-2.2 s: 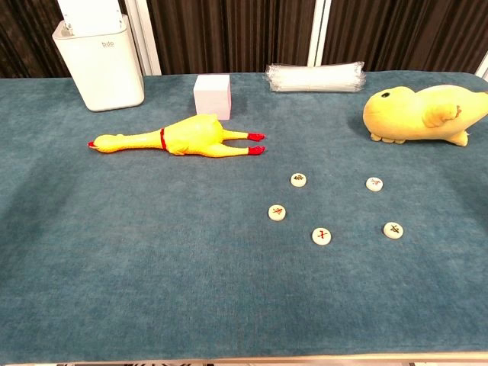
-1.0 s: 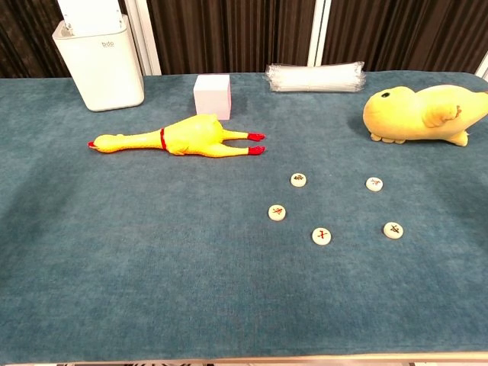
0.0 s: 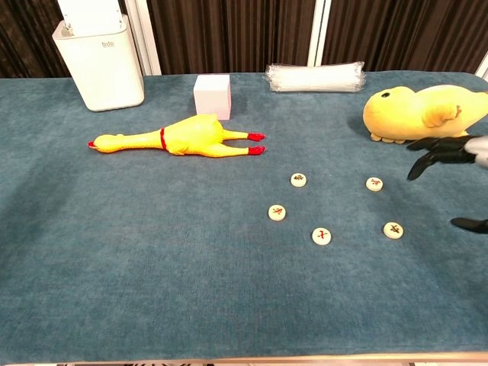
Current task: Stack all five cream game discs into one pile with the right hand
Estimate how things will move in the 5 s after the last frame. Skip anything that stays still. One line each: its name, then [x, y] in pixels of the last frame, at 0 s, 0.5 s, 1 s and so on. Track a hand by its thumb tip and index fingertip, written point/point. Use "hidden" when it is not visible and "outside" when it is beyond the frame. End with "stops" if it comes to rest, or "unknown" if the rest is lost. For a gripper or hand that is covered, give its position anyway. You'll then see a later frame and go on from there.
cream disc with black character: [393, 230] [393, 230] [393, 231] [394, 231] [396, 235] [395, 235] [394, 234] [389, 204] [384, 168] [380, 170] [377, 175]
five-fingered robot hand: [453, 222]/[410, 178] [420, 241]/[384, 206] [415, 243]/[392, 223] [408, 241]/[386, 221] [406, 242]/[386, 222] [402, 243]/[388, 227] [401, 241]/[389, 227] [396, 211]/[384, 198] [390, 174]/[379, 162] [386, 175]/[377, 164] [382, 180]/[373, 169]

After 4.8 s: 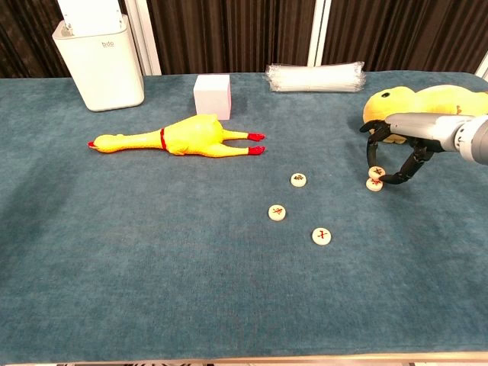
five-fingered robot hand: [382, 178]/[373, 167] [382, 183]/[373, 172] [380, 187]/[371, 175] [380, 186]/[371, 174] [379, 185]/[368, 175] [376, 181]/[359, 166] [348, 164]/[330, 146] [322, 170]/[305, 153] [307, 177]/[292, 159] [307, 184]/[294, 168] [306, 187]/[295, 175]

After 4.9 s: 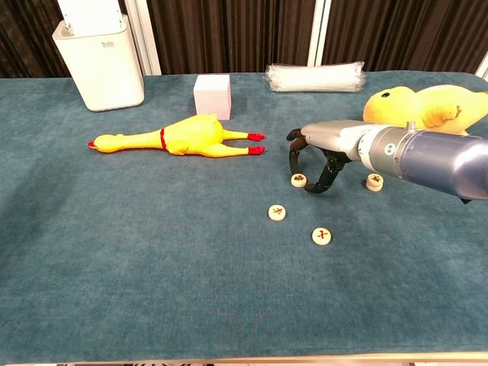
cream disc with black character: [299, 181] [300, 183] [300, 185] [310, 171] [339, 162] [362, 169] [374, 174] stops
five-fingered robot hand: [306, 187]/[295, 175] [304, 189]/[296, 177] [304, 191]/[296, 179] [313, 177]/[304, 164] [344, 169]/[334, 156] [366, 176]/[356, 163] [378, 181]/[369, 168] [382, 181]/[373, 169] [382, 181]/[373, 169] stops

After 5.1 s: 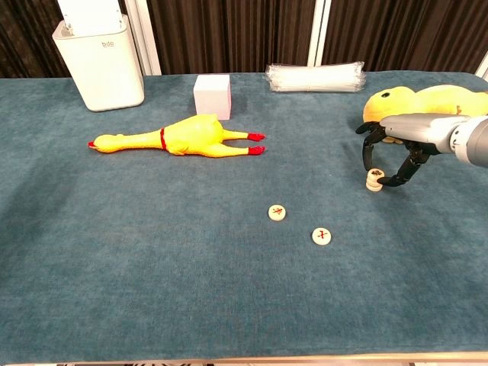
five-fingered robot hand: [379, 181]/[368, 169] [380, 181]/[370, 169] [379, 179]/[365, 165] [372, 174]/[348, 151] [335, 194]/[308, 167] [295, 206]/[270, 179] [286, 216]/[263, 191] [285, 219]/[268, 201] [289, 222]/[274, 207] [288, 223]/[276, 210] [288, 223]/[278, 211]

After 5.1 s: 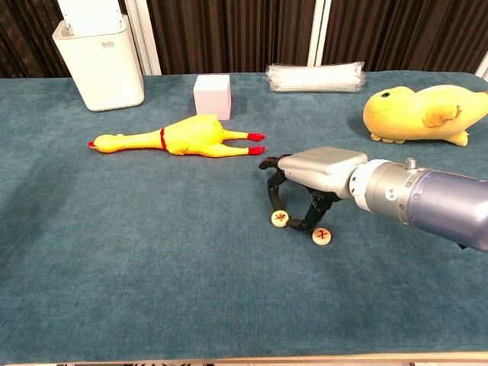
cream disc with red character: [280, 219] [284, 217] [290, 206] [328, 169] [378, 156] [383, 163] [382, 167] [379, 170] stops
five-fingered robot hand: [288, 223]/[278, 211] [292, 220]/[283, 209] [298, 209]/[288, 198] [337, 173]/[327, 161] [387, 159]/[378, 148] [392, 166]/[383, 155] [391, 170]/[382, 160] [388, 173]/[380, 162] stops

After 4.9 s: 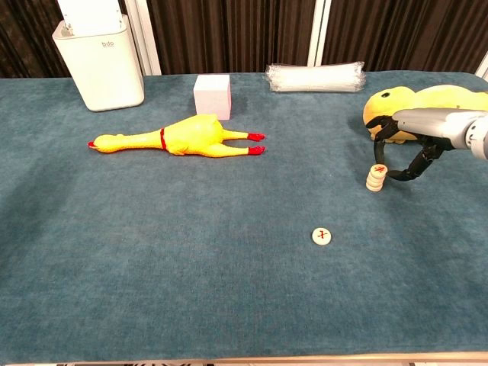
five-fingered robot hand: [388, 174]/[380, 164] [389, 170]/[379, 163] [390, 163]/[379, 156] [385, 155]/[366, 140] [380, 173]/[358, 156] [379, 181]/[358, 165] [382, 183]/[363, 169] [384, 189]/[362, 172] [385, 203]/[355, 179] [369, 231]/[334, 201] [337, 243]/[303, 211]

